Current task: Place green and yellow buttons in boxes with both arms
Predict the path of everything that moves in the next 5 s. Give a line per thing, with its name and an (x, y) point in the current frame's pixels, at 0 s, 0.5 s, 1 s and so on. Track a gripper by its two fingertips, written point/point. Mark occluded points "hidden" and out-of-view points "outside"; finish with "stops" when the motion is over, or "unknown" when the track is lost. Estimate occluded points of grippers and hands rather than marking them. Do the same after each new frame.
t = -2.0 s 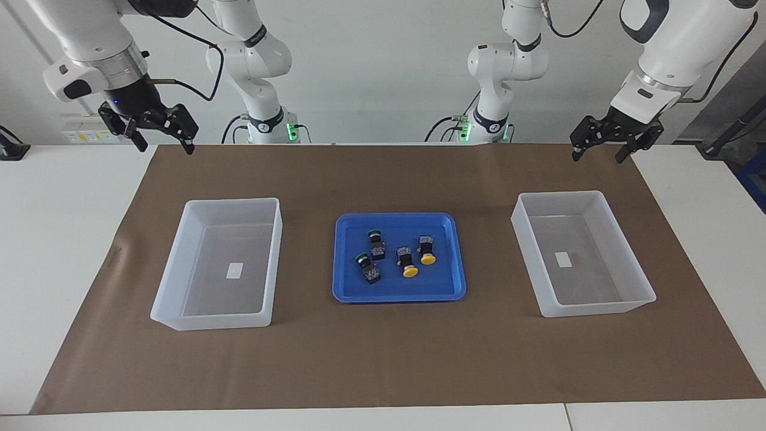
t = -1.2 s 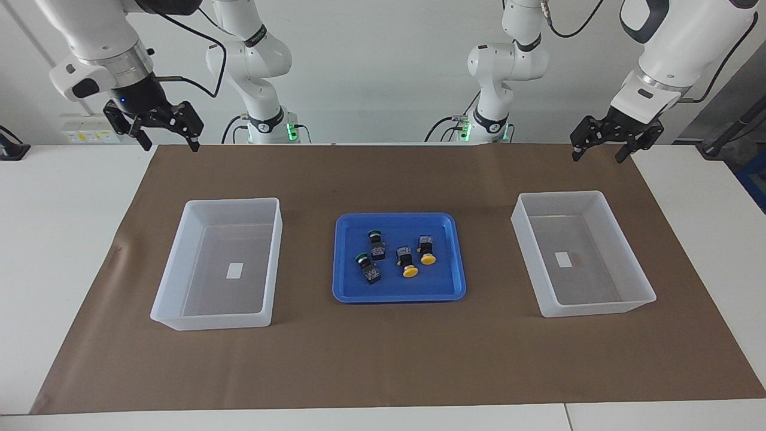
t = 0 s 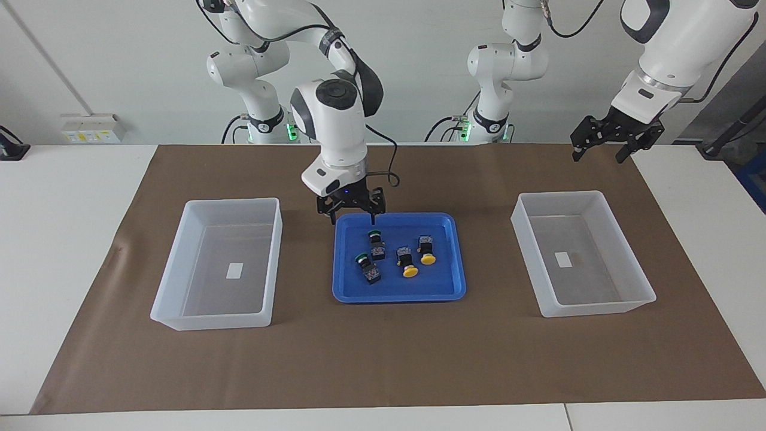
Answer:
green push button: (377, 244) (377, 244) (377, 244) (378, 244) (364, 235) (277, 237) (219, 259) (214, 284) stops
yellow push button: (426, 250) (426, 250) (426, 250) (426, 250) (426, 250) (426, 250) (426, 250) (426, 250) (427, 250) (432, 250) (451, 248)
robot's left gripper: (579, 158)/(619, 159) (579, 158)/(620, 159) (579, 158)/(620, 159) (579, 158)/(620, 159) (579, 158)/(620, 159) (576, 161)/(617, 163) (494, 195)/(532, 199) (434, 223)/(467, 225) (419, 245)/(450, 245) (420, 250)/(434, 250) (442, 247)/(456, 247)
robot's right gripper: (335, 222)/(371, 223) (362, 237)/(394, 235) (364, 243)/(394, 240) (369, 246)/(387, 245) (360, 233)/(372, 233) (277, 230)/(291, 231) (214, 254)/(227, 253) (211, 282)/(223, 281) (200, 282)/(237, 280) (219, 266)/(259, 260) (286, 257)/(323, 245)

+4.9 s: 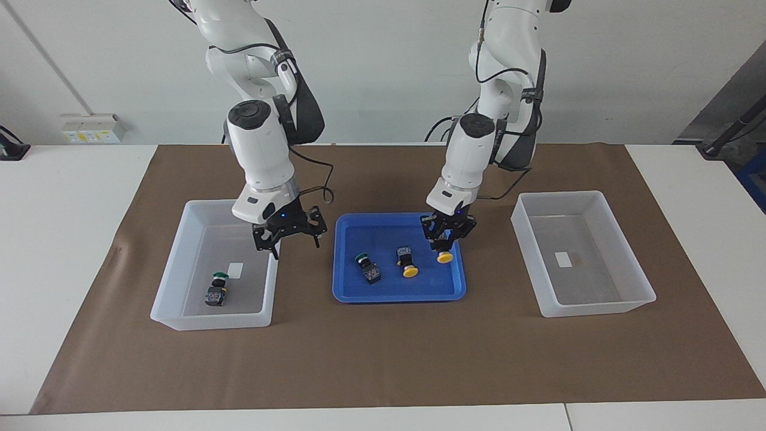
green push button: (367, 268) (367, 268) (368, 268) (370, 268) (358, 253) (269, 235) (226, 244) (235, 248) stops
yellow push button: (443, 248) (518, 245) (582, 246) (579, 256) (574, 281) (572, 291) stops
robot's left gripper: (436, 248)/(450, 248) (507, 245)/(522, 243) (571, 244)/(586, 243) (570, 255)/(585, 255) (563, 282)/(579, 281) (566, 289)/(588, 288) (565, 279)/(599, 279) (499, 253)/(533, 254) (424, 251)/(454, 249) (397, 258)/(424, 255) (393, 265)/(416, 262)
robot's right gripper: (279, 257)/(317, 246) (339, 266)/(371, 250) (357, 274)/(386, 258) (363, 276)/(378, 267) (350, 259)/(365, 253) (257, 236)/(275, 232) (219, 246)/(236, 242) (229, 250)/(245, 246) (207, 249)/(244, 241) (184, 213)/(225, 217) (162, 178)/(205, 184)

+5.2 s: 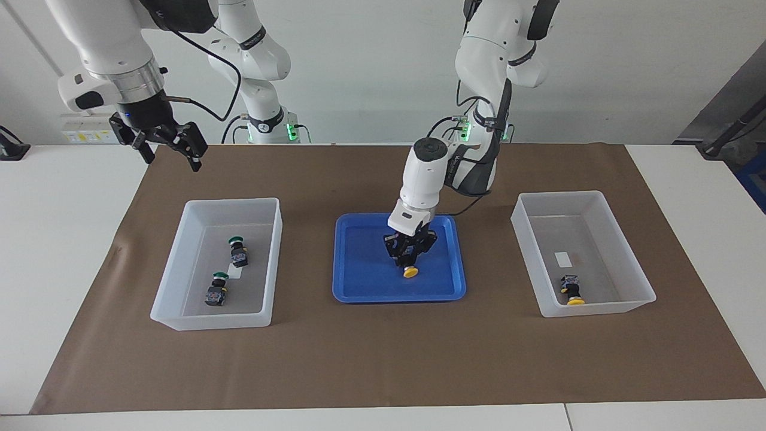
yellow push button: (408, 262) (481, 267) (574, 278) (607, 290) (610, 293) (609, 288) (606, 281) (601, 274) (595, 281) (592, 289) (594, 289)
robot's left gripper: (398, 265)/(411, 263) (460, 265)/(474, 262) (569, 276)/(586, 274) (594, 292)/(611, 292) (597, 291)/(615, 293) (597, 290)/(615, 292) (596, 285)/(614, 286) (589, 269)/(607, 271) (584, 276)/(600, 278) (585, 285)/(603, 288) (578, 282)/(615, 286)
robot's right gripper: (152, 161)/(196, 168) (124, 140)/(166, 149) (125, 141)/(168, 149) (129, 141)/(172, 148) (131, 140)/(174, 147) (129, 140)/(172, 146) (127, 140)/(170, 146) (129, 140)/(172, 146) (129, 139)/(172, 146) (138, 141)/(181, 146) (143, 143)/(186, 146)

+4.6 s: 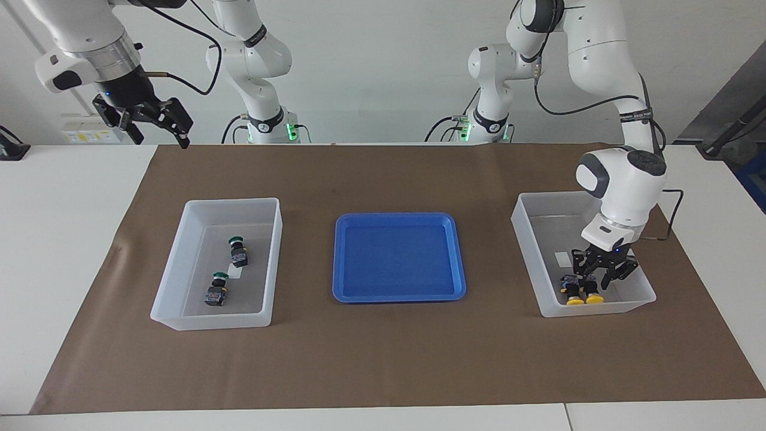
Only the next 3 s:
robot's left gripper: (584, 285)/(604, 288) (578, 281)/(616, 285) (575, 246)/(612, 248) (545, 208)/(582, 211) (570, 174)/(611, 175) (587, 173)/(630, 173) (583, 173)/(625, 173)

